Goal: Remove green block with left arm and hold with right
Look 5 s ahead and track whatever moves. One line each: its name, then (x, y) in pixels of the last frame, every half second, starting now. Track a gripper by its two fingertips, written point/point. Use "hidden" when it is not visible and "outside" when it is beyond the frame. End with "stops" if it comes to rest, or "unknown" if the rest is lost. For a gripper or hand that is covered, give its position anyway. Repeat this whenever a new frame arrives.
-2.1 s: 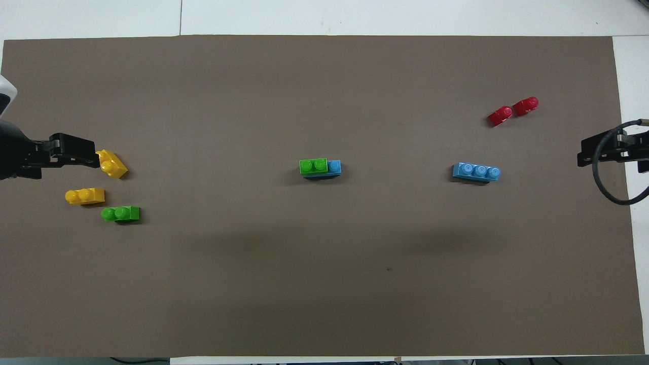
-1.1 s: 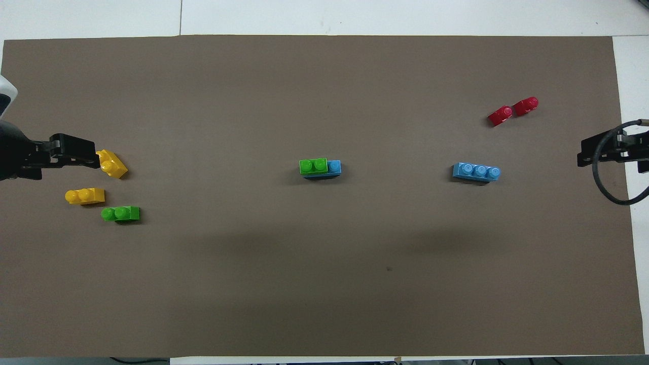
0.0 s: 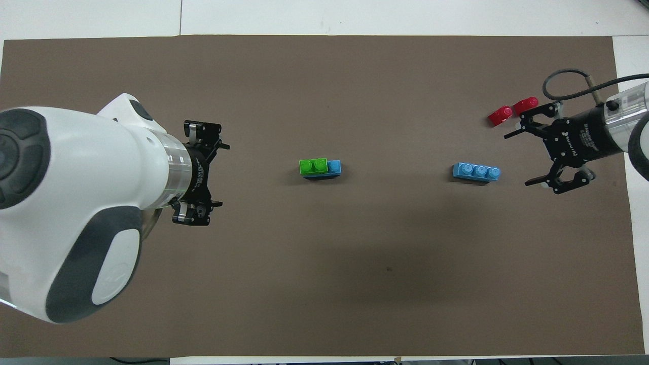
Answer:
robot's left gripper: (225, 148)/(219, 200) (259, 163)/(260, 211) (283, 166)/(287, 209) (296, 165)/(303, 205) (305, 159)/(312, 197) (303, 145)/(311, 183) (302, 145)/(309, 182) (303, 149)/(312, 185) stops
robot's right gripper: (521, 180)/(503, 138) (445, 175)/(437, 133) (398, 175)/(393, 135) (379, 183)/(376, 146) (350, 188)/(349, 152) (342, 188)/(341, 152) (340, 183)/(340, 148) (336, 180)/(336, 145) (330, 177)/(329, 149) (328, 170)/(328, 157) (329, 169)/(328, 156)

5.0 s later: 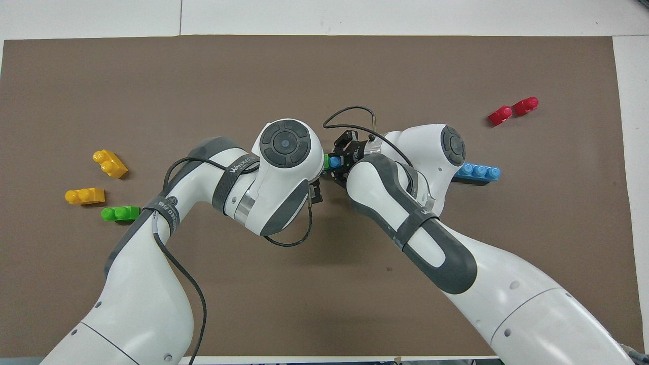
green block: (314, 161) hidden hidden hidden (284, 151) (219, 151) (177, 158) (160, 168) (151, 177) stops
blue block: (322, 164) (322, 164) (322, 164) (323, 163) (331, 159) (358, 143) (388, 131) (429, 130) (470, 131) (453, 132) (454, 133)
robot's left gripper: (305, 152)/(314, 188) (308, 154)/(315, 180) (308, 155)/(312, 169) (306, 153)/(310, 167) (268, 142)/(273, 157) (208, 138)/(208, 154) (156, 154)/(149, 168) (140, 167)/(133, 180) (149, 165)/(141, 176) (154, 165)/(145, 175) (162, 159)/(143, 181)
robot's right gripper: (329, 169)/(328, 156) (329, 170)/(328, 157) (329, 170)/(329, 157) (329, 169)/(329, 156) (330, 168)/(330, 155) (354, 155)/(353, 142) (420, 134)/(418, 119) (499, 141)/(496, 127) (475, 136)/(473, 122) (459, 136)/(456, 124) (460, 137)/(457, 124)

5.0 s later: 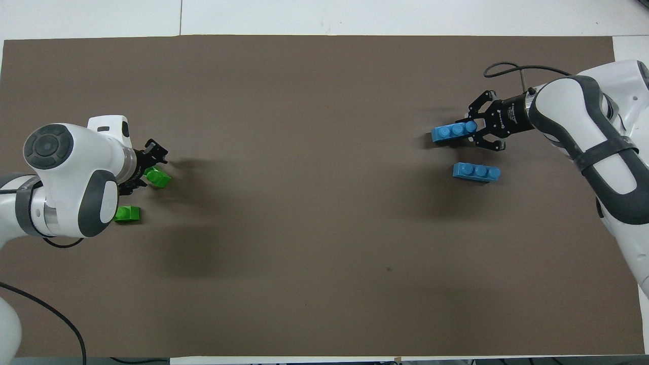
robot's left gripper: (163, 158)/(142, 181) (153, 140)/(125, 168) (123, 135)/(77, 149) (100, 151)/(45, 160) (85, 168)/(29, 172) stops
robot's right gripper: (460, 137)/(457, 124) (458, 140)/(456, 127) (458, 140)/(456, 127) (458, 140)/(456, 127) (460, 155)/(455, 125) (467, 151)/(461, 116) (483, 147)/(474, 108) (508, 157)/(492, 116) (548, 172)/(516, 135) (593, 178)/(546, 162) (613, 170)/(561, 170)

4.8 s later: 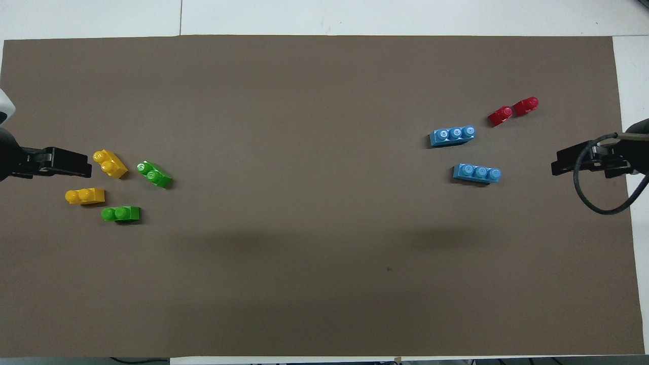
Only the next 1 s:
robot's right gripper: (606, 172)/(555, 169) (618, 170)/(564, 172) (622, 167)/(567, 169)

